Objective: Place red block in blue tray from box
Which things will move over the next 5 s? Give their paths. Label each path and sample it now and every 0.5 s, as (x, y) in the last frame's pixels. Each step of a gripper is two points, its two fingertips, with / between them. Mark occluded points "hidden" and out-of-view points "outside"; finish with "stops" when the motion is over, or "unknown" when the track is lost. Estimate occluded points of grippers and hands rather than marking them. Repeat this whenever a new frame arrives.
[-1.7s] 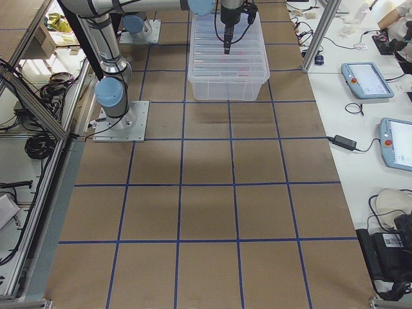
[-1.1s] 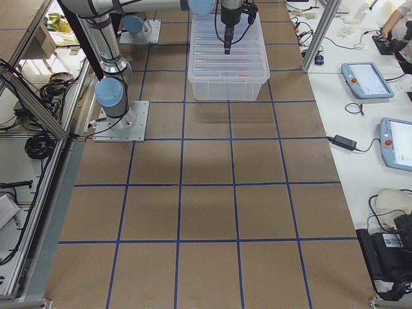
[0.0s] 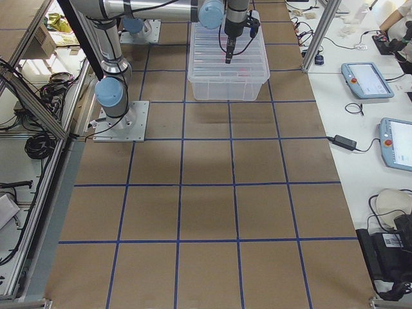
clear plastic box lid: (229, 44) (229, 44) (229, 44) (229, 44) (229, 47) (229, 50) (229, 54) (229, 58) (229, 63) (228, 68) (228, 72)
robot's left gripper: outside outside outside outside outside outside outside outside outside outside/(222, 6) (219, 9)/(220, 16)
robot's right gripper: (230, 50)/(228, 62) (233, 63)/(232, 75) (232, 71)/(232, 83) (232, 74)/(233, 87) (232, 78)/(233, 90) (232, 84)/(234, 96) (232, 90)/(234, 103) (232, 97)/(235, 110) (232, 104)/(235, 118) (231, 110)/(235, 124) (230, 115)/(234, 130)

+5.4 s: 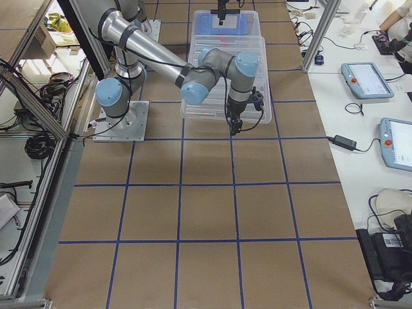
robot's left gripper: (219, 16)/(220, 23) (218, 25)/(219, 32) (219, 31)/(220, 37) (220, 35)/(221, 40) (219, 37)/(221, 43) (220, 39)/(221, 45) (222, 40)/(222, 42) (226, 29)/(227, 32) (228, 8)/(229, 10) outside outside
robot's right gripper: (229, 119)/(233, 134) (230, 118)/(234, 133) (234, 110)/(238, 126) (233, 79)/(234, 93) (231, 52)/(230, 65) (230, 47)/(229, 60) stops

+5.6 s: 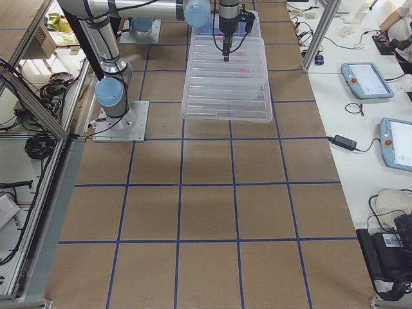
clear plastic box lid: (227, 76) (227, 76) (227, 76) (227, 76) (227, 76) (227, 76) (227, 76) (227, 76) (227, 76) (229, 69) (229, 62)
robot's left gripper: (221, 7)/(221, 8) (220, 14)/(220, 15) (219, 17)/(219, 19) (222, 7)/(224, 13) outside outside outside outside stops
robot's right gripper: (229, 47)/(226, 60) (229, 48)/(226, 61) (229, 48)/(227, 61) (231, 53)/(230, 66) (232, 81)/(231, 96) (225, 118)/(224, 136) (221, 128)/(220, 146) (221, 127)/(220, 145) (221, 123)/(220, 140) (224, 115)/(223, 132) (226, 105)/(226, 122)

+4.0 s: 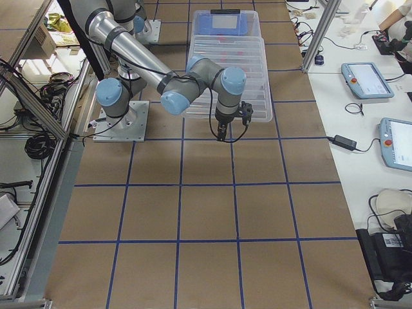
clear plastic box lid: (227, 76) (229, 69) (229, 62) (229, 55) (229, 48) (229, 46) stops
robot's right gripper: (222, 122)/(220, 140) (224, 114)/(223, 131) (226, 105)/(226, 121) (228, 95)/(227, 111) (228, 86)/(226, 101) (229, 82)/(227, 96) (235, 77)/(234, 91) (234, 56)/(233, 71) (229, 40)/(226, 53) stops

